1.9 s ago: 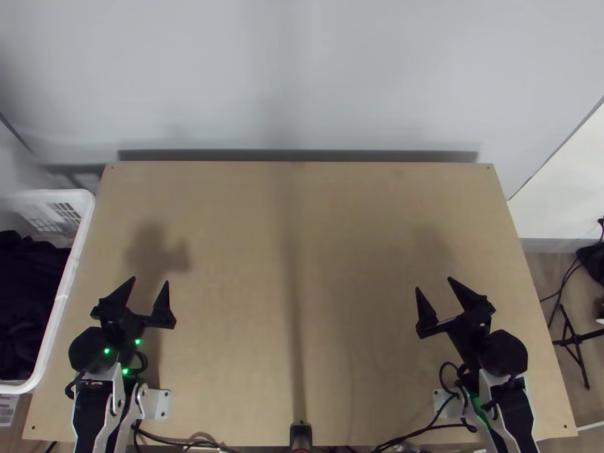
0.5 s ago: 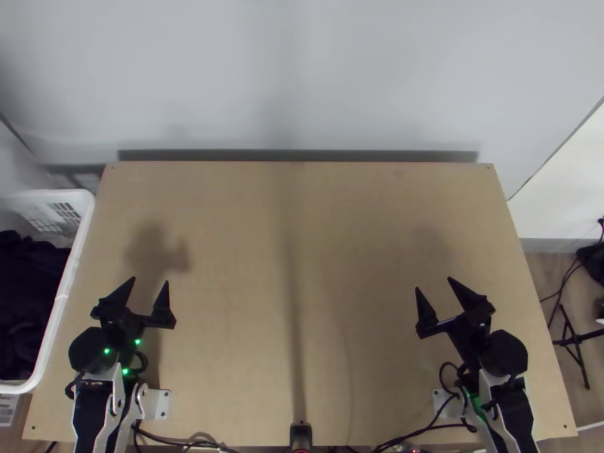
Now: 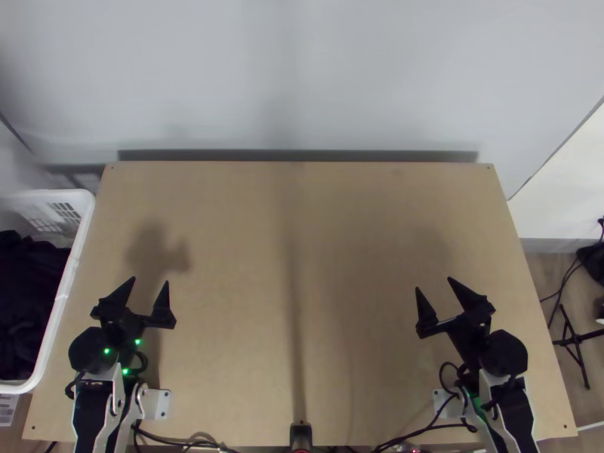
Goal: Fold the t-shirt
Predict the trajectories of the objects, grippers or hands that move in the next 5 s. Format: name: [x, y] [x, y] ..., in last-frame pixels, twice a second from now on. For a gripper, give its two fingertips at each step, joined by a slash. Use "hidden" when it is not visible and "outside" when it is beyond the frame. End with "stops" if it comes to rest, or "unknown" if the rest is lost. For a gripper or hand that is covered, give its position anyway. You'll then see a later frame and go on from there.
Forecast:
robot's left gripper: [139, 280]/[173, 285] [144, 280]/[177, 287] [149, 280]/[182, 288] [155, 281]/[187, 290] [156, 281]/[187, 290] [155, 280]/[186, 288] [140, 267]/[175, 275] [74, 252]/[116, 247] [6, 286]/[48, 271] outside/[14, 285] outside
robot's right gripper: [413, 289]/[447, 278] [413, 289]/[447, 278] [413, 289]/[447, 278] [412, 289]/[447, 278] [411, 289]/[445, 278] [406, 293]/[439, 279] [419, 279]/[457, 268] [440, 237]/[483, 228] [472, 185]/[522, 183] [499, 160]/[554, 163] [508, 155]/[566, 156]

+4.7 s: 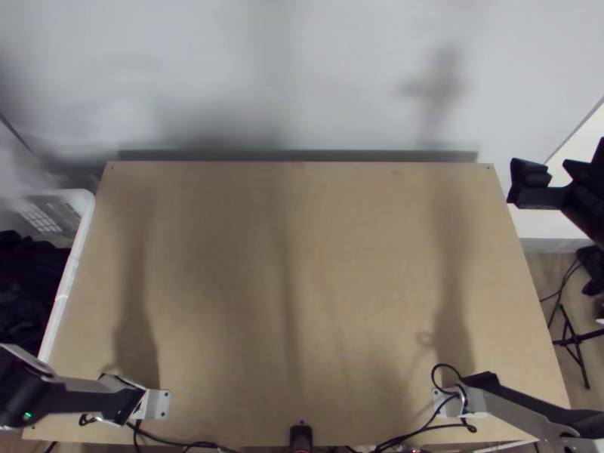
black t-shirt: [23, 297] [23, 297] [23, 297] [23, 297] [23, 297] [23, 297] [23, 296] [23, 293] [24, 277] [65, 263] [142, 258]
robot's left gripper: outside/[1, 290] outside outside outside outside/[1, 288] outside outside outside outside [51, 206]/[51, 206] [175, 204]/[175, 204]
robot's right gripper: [505, 158]/[562, 160] [510, 154]/[568, 156] [507, 153]/[566, 154] [502, 149]/[560, 149] [501, 150]/[559, 149] [501, 148]/[560, 146] [498, 146]/[557, 144] [496, 146]/[555, 143] [494, 151]/[552, 148] [493, 170]/[551, 167] [489, 202]/[545, 199]

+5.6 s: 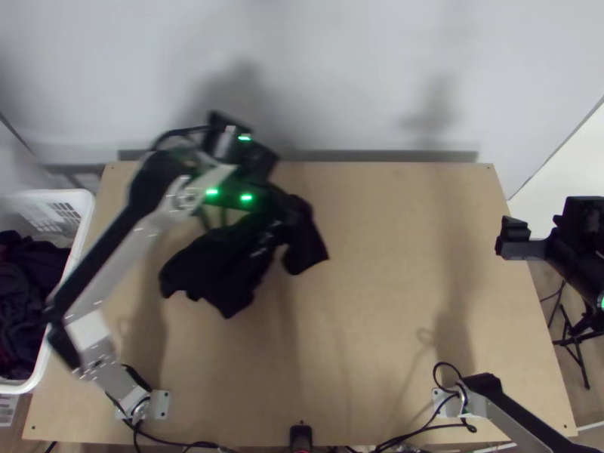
black t-shirt: [243, 255] [280, 264] [290, 270] [291, 271] [291, 271] [291, 271] [291, 271] [291, 271] [291, 271] [291, 271] [295, 262]
robot's left gripper: [301, 205]/[301, 205] [358, 229]/[360, 230] [325, 225]/[349, 246] [224, 235]/[249, 251] [161, 260]/[187, 274] [147, 263]/[175, 276] [136, 263]/[165, 275] [127, 275]/[157, 285] [128, 274]/[158, 285] [131, 270]/[160, 281] [132, 267]/[161, 278]
robot's right gripper: [497, 217]/[553, 216] [494, 230]/[548, 229] [480, 238]/[531, 236] [421, 242]/[463, 228] [345, 256]/[378, 231] [332, 270]/[360, 247] [295, 266]/[320, 240] [249, 277]/[270, 246] [228, 278]/[247, 251] [234, 281]/[248, 261] [238, 266]/[239, 263]

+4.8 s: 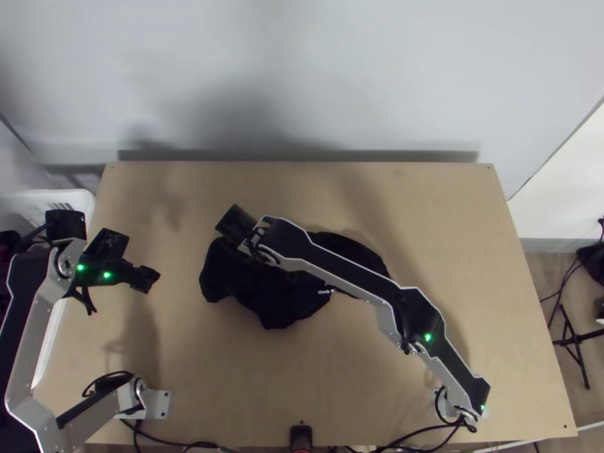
black t-shirt: [291, 271] [302, 248] [313, 226] [325, 203] [297, 218] [270, 233] [265, 253] [293, 273] [322, 281] stops
robot's left gripper: [131, 267]/[160, 278] [133, 266]/[162, 277] [150, 265]/[176, 280] [177, 259]/[200, 279] [191, 256]/[212, 278] [192, 259]/[214, 281] [192, 263]/[214, 285] [199, 264]/[220, 287] [218, 262]/[238, 285] [222, 255]/[242, 276] [227, 258]/[248, 278]
robot's right gripper: [237, 272]/[243, 264] [237, 255]/[237, 255] [239, 204]/[240, 203] [344, 106]/[345, 106] [379, 103]/[379, 103] [305, 143]/[305, 142] [310, 200]/[310, 200] [392, 245]/[392, 245] [432, 288]/[449, 278] [391, 285]/[414, 264] [335, 290]/[350, 264]

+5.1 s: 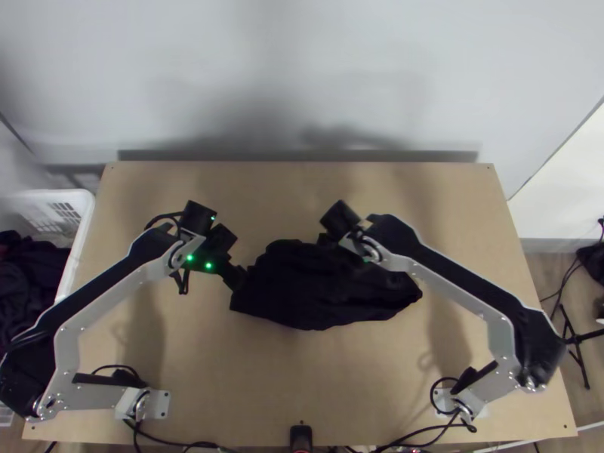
black t-shirt: [321, 284] [321, 284] [323, 282] [338, 267] [354, 252] [352, 264] [350, 276] [350, 278] [349, 278] [345, 275] [339, 270]
robot's left gripper: [229, 260]/[249, 280] [232, 267]/[252, 288] [219, 263]/[240, 283] [210, 255]/[232, 273] [222, 253]/[243, 272] [226, 253]/[246, 273] [227, 253]/[248, 273] [233, 249]/[254, 268] [234, 246]/[256, 266] [234, 246]/[256, 266] [257, 245]/[275, 269]
robot's right gripper: [328, 289]/[342, 265] [319, 271]/[320, 271] [325, 247]/[325, 247] [363, 154]/[363, 154] [385, 221]/[385, 221] [362, 373]/[362, 369] [380, 329]/[392, 300] [391, 306]/[406, 285] [389, 306]/[393, 300] [379, 290]/[379, 290] [387, 256]/[387, 256]

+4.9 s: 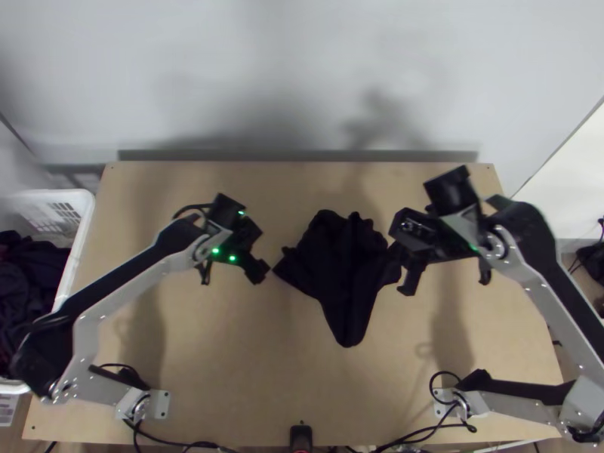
black t-shirt: [339, 270] [339, 270] [340, 269] [336, 267] [320, 265] [297, 256] [275, 229] [268, 253] [277, 265] [287, 272] [294, 273]
robot's left gripper: [251, 248]/[270, 271] [273, 238]/[290, 263] [292, 260]/[296, 267] [270, 254]/[270, 254] [245, 249]/[245, 249] [191, 228]/[191, 228] [115, 201]/[115, 201] [85, 204]/[85, 204] [127, 221]/[127, 221] [186, 188]/[186, 188] [211, 180]/[235, 192]
robot's right gripper: [384, 257]/[384, 257] [391, 260]/[391, 260] [393, 261]/[393, 261] [396, 261]/[396, 261] [397, 263]/[397, 263] [400, 254]/[400, 254] [436, 223]/[436, 223] [438, 245]/[438, 245] [398, 281]/[398, 281] [381, 240]/[381, 240] [390, 232]/[390, 232]

